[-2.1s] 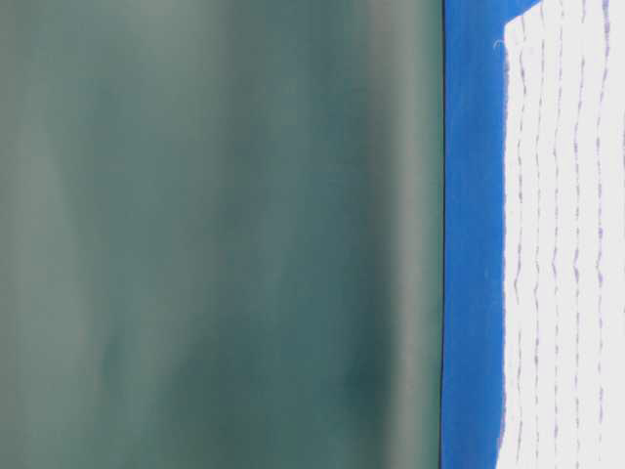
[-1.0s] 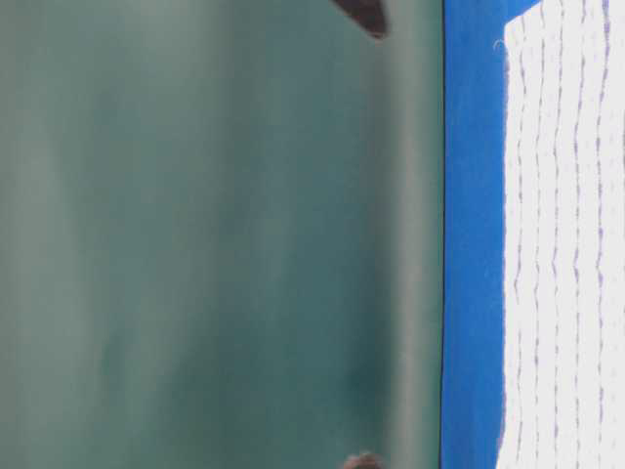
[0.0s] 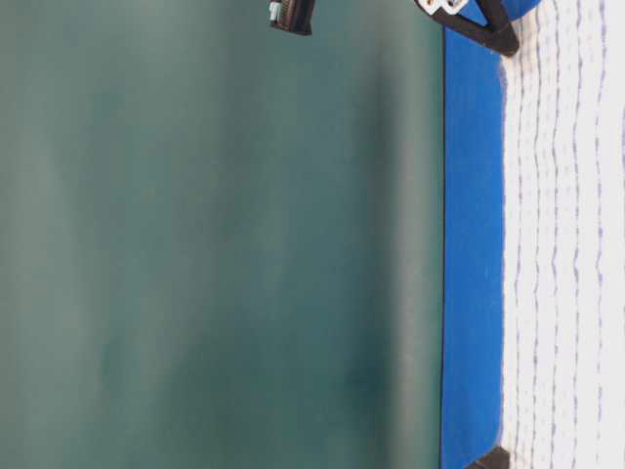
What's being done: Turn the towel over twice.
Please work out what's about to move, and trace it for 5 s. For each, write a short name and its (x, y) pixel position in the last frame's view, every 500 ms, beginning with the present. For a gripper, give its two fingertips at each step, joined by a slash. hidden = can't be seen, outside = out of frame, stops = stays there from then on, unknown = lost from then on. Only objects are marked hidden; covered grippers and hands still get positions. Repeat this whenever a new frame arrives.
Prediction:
white towel with blue stripes: (565, 237) (531, 243) (496, 249) (430, 252) (364, 255) (439, 239) (513, 237) (563, 239) stops
right gripper: (511, 54)/(516, 49) (446, 63)/(450, 58) (381, 72)/(385, 67) (308, 63)/(313, 57) (235, 53)/(240, 47) outside outside outside outside outside outside
left gripper: (507, 453)/(500, 449) (429, 447)/(423, 442) (352, 441)/(347, 436) (282, 444)/(275, 439) (211, 448)/(203, 443) outside outside outside outside outside outside

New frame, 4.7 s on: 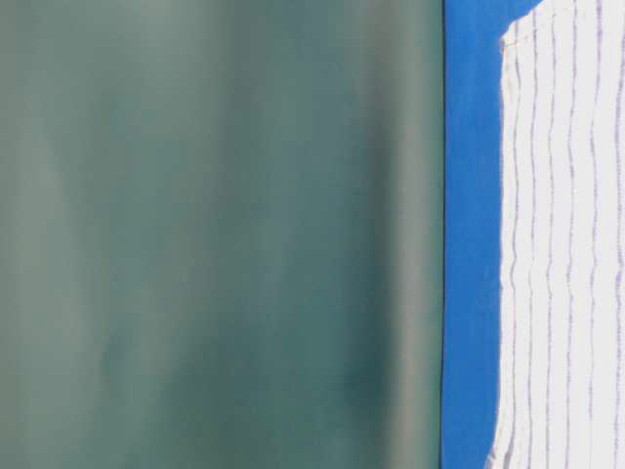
white towel with blue stripes: (563, 239) (563, 239) (563, 239) (563, 239) (563, 239) (563, 239) (560, 240) (532, 243) (446, 249) (330, 255) (346, 249)
right gripper: outside outside outside (369, 36)/(377, 30) (439, 54)/(447, 48) (504, 65)/(510, 59) (508, 62)/(514, 56) (457, 65)/(463, 60) (323, 76)/(329, 72) (201, 70)/(207, 65) (203, 30)/(209, 25)
left gripper: outside outside outside outside outside (512, 462)/(502, 455) (506, 463)/(498, 457) (450, 450)/(443, 445) (306, 424)/(300, 420) (189, 431)/(181, 427) (217, 463)/(208, 458)

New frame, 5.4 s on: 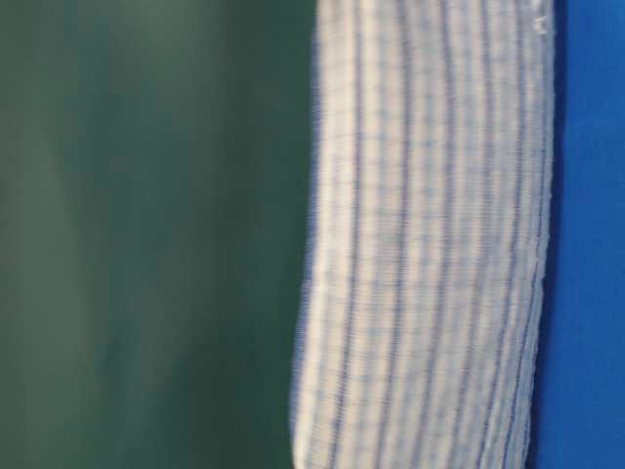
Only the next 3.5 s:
white towel with blue stripes: (427, 233) (496, 234) (566, 236) stops

